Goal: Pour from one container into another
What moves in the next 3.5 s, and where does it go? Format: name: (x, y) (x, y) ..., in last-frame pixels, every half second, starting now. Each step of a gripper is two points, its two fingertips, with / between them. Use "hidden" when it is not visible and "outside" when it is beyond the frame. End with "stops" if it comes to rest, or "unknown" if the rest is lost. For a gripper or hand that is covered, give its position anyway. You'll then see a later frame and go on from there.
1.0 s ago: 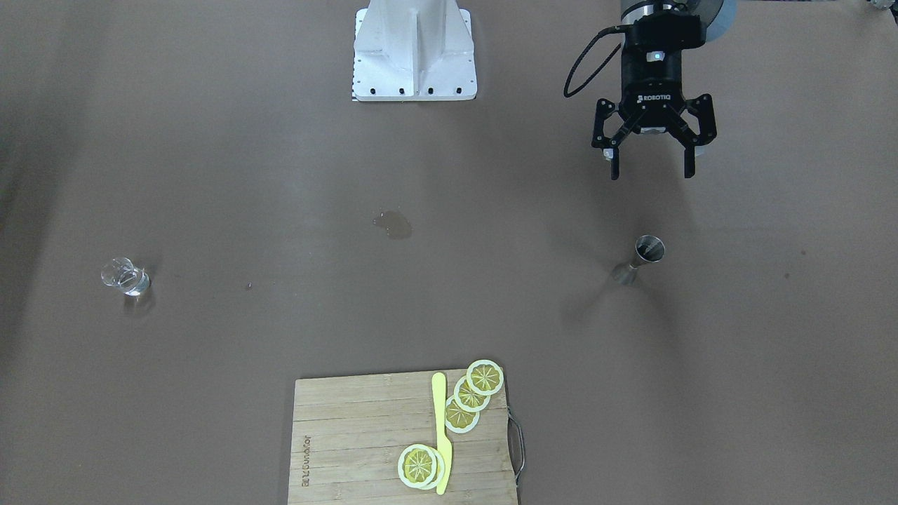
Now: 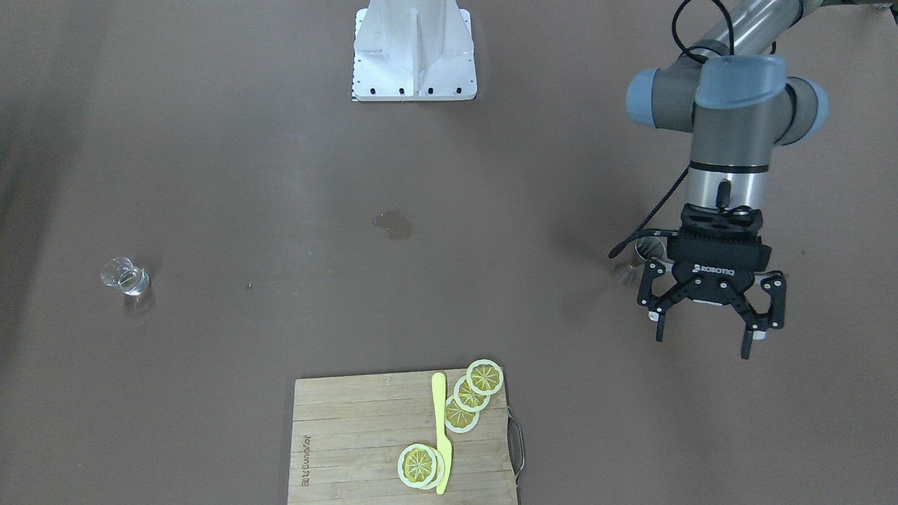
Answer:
robot's left gripper: (749, 356)/(670, 341) (874, 343)/(791, 316) (897, 275)/(832, 251) outside/(881, 191) outside outside stops

